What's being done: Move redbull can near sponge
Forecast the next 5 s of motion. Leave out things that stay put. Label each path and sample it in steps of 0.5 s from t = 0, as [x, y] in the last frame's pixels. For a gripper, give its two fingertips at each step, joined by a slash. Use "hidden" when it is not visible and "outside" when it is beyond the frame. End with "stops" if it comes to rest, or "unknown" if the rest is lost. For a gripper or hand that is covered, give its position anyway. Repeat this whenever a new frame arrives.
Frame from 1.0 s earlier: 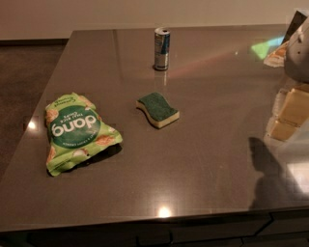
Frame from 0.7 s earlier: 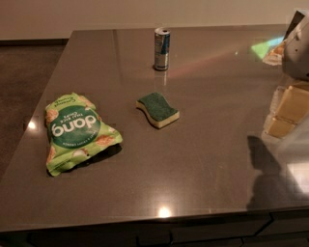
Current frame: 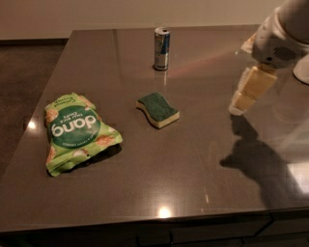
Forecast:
robot gripper with tan fingers: [235, 112]/[243, 48] [213, 92]/[227, 40] [193, 77]/[212, 35] [176, 65]/[198, 31] [164, 60]/[188, 29] [156, 56]/[180, 28] [150, 52]/[172, 28] [149, 49]/[165, 31] [149, 47]/[157, 34] [153, 47]/[161, 34] [157, 47]/[164, 35]

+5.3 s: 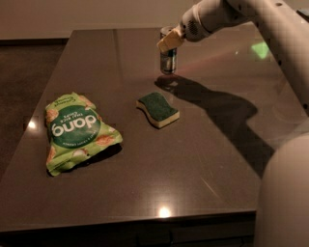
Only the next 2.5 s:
Red Bull can: [168, 51] [173, 61] [177, 70] [177, 75] [178, 79] [177, 81]
robot gripper with tan fingers: [159, 47]/[167, 35] [164, 58]/[171, 45] [168, 68]/[175, 55] [169, 74]/[175, 60] [169, 78]/[176, 63] [165, 86]/[177, 59]

